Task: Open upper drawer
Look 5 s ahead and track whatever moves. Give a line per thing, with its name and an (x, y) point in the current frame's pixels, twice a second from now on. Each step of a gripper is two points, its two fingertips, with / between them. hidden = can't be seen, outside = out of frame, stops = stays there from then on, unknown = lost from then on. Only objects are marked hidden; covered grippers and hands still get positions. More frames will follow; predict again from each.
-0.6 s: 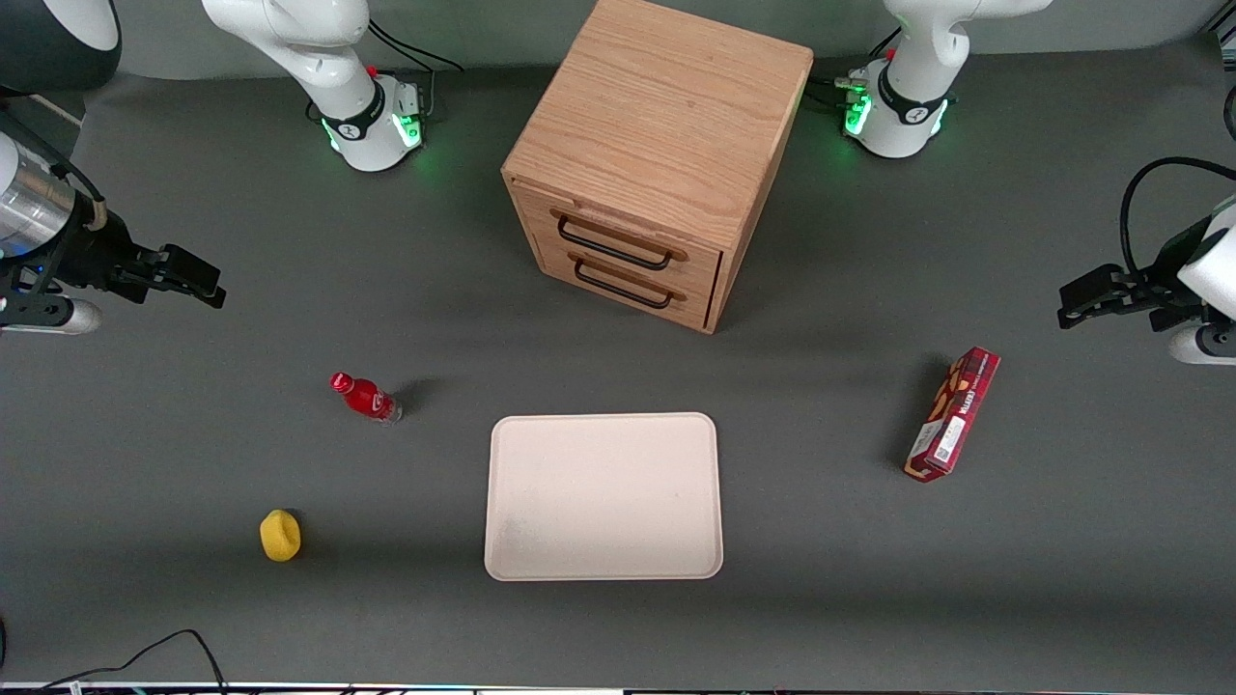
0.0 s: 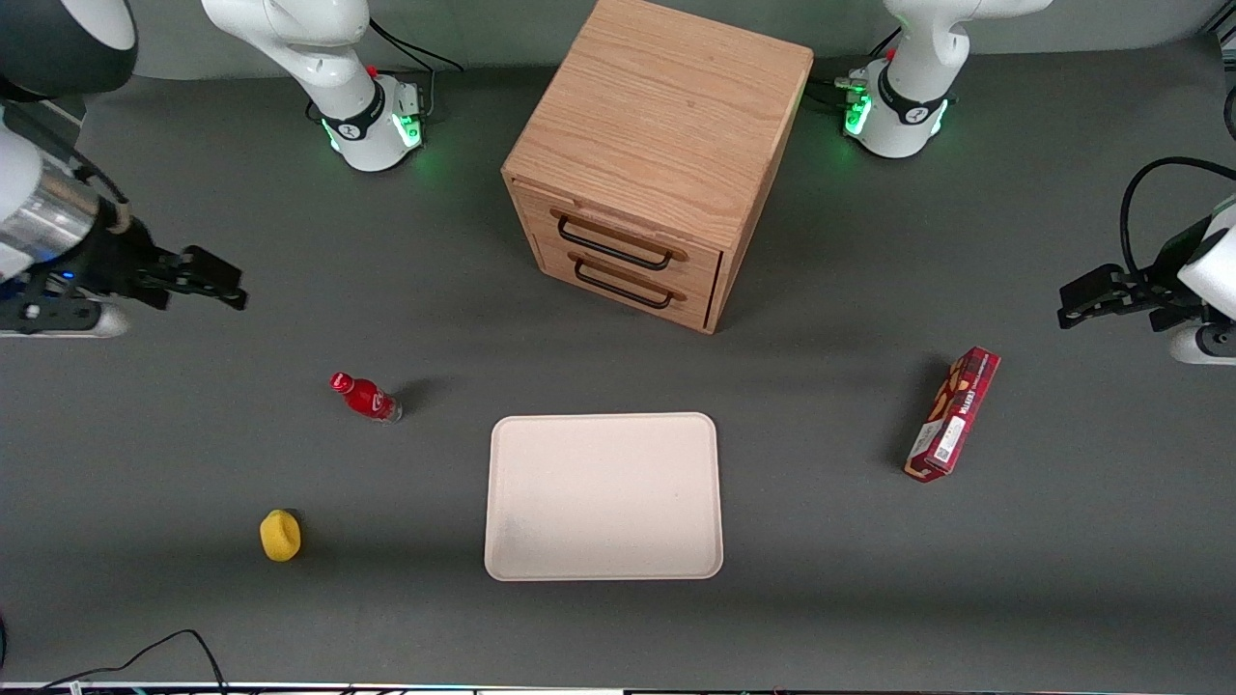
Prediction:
upper wooden drawer with black handle: (647, 158) (647, 158) (647, 158) (647, 158) (647, 158) (647, 158) (645, 164) (638, 178) (629, 201) (620, 222) (605, 253)
gripper: (173, 303)/(245, 303) (379, 322)/(446, 289) (529, 333)/(574, 281) (577, 302)/(612, 248) (589, 302)/(620, 248) (589, 297)/(618, 243) (591, 308)/(617, 255) (574, 336)/(600, 282) (558, 356)/(585, 302) (540, 374)/(569, 322) (518, 402)/(552, 351)

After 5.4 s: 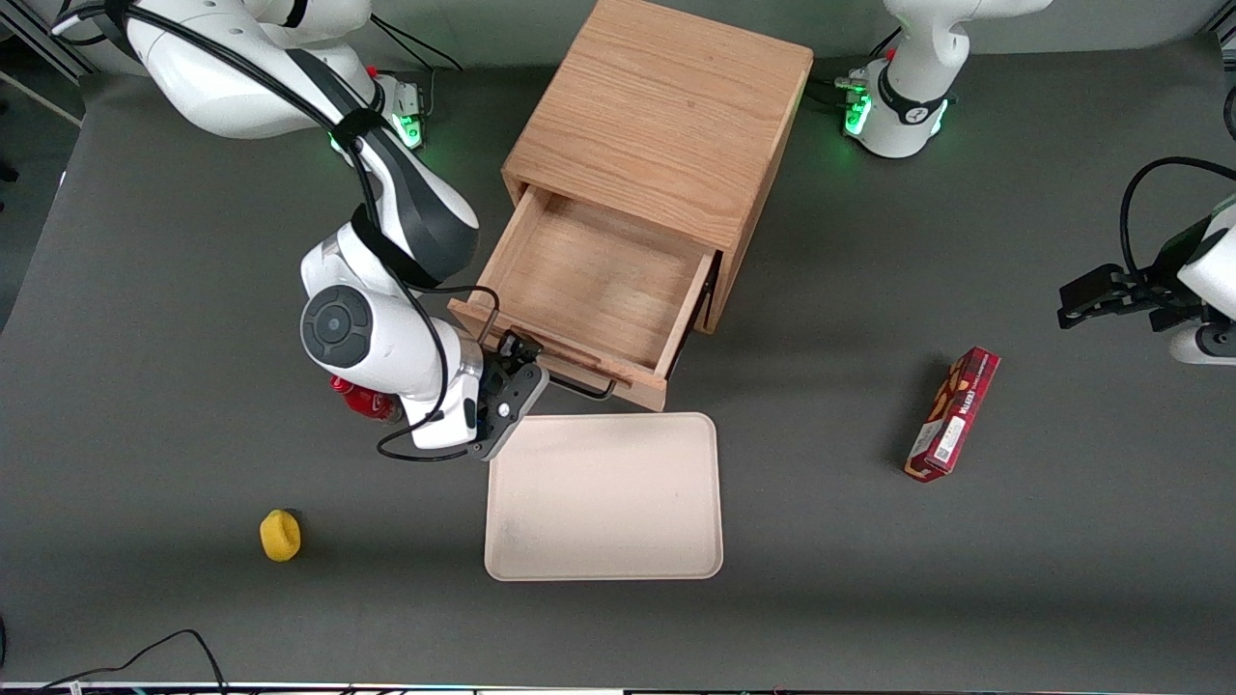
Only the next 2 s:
upper wooden drawer with black handle: (597, 272) (585, 300) stops
gripper: (502, 422)/(538, 370) (478, 445)/(514, 393) (471, 451)/(509, 399) (478, 447)/(516, 394) (345, 426)/(395, 375)

